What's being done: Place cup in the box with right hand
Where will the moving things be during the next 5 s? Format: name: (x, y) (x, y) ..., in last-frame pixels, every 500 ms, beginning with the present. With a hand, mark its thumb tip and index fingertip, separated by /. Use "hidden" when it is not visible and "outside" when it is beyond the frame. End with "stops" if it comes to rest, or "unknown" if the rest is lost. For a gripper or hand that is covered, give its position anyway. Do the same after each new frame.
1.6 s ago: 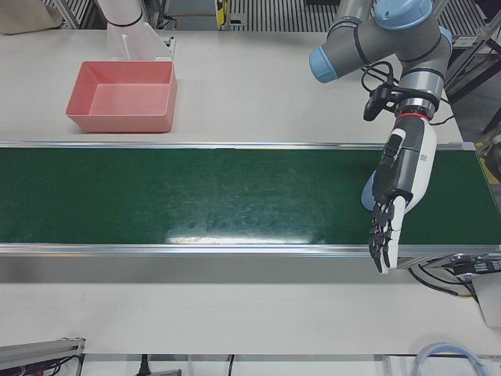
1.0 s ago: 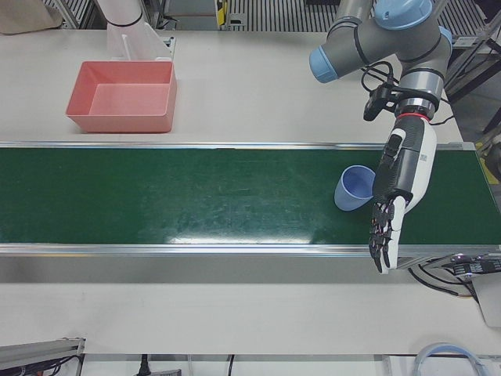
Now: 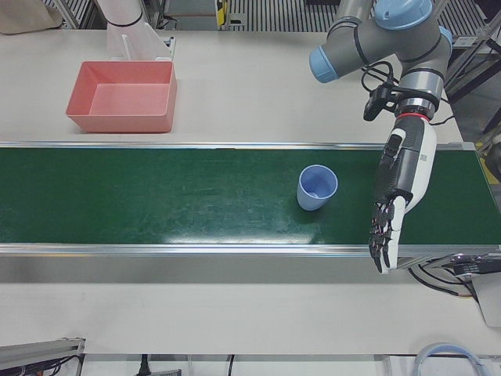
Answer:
blue plastic cup: (316, 187) (280, 187) (244, 187) (212, 186) (185, 186) (163, 186) (142, 186) (118, 186) (92, 186) (66, 186) (33, 186)

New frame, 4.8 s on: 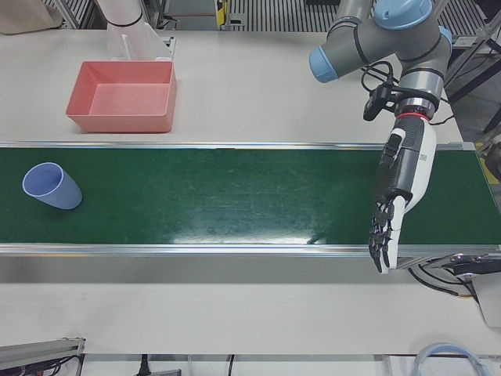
blue plastic cup: (52, 186) (16, 186) hidden hidden hidden hidden hidden hidden hidden hidden hidden

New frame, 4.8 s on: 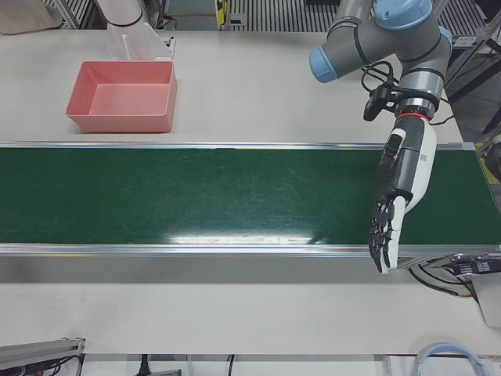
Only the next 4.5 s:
blue plastic cup: hidden hidden hidden (63, 63) (83, 83) (104, 102) (104, 107) (98, 108) (93, 109) (92, 109)
left robot hand: outside outside outside (67, 42)/(84, 59) (64, 28)/(98, 62) (61, 13)/(113, 66) outside outside outside outside

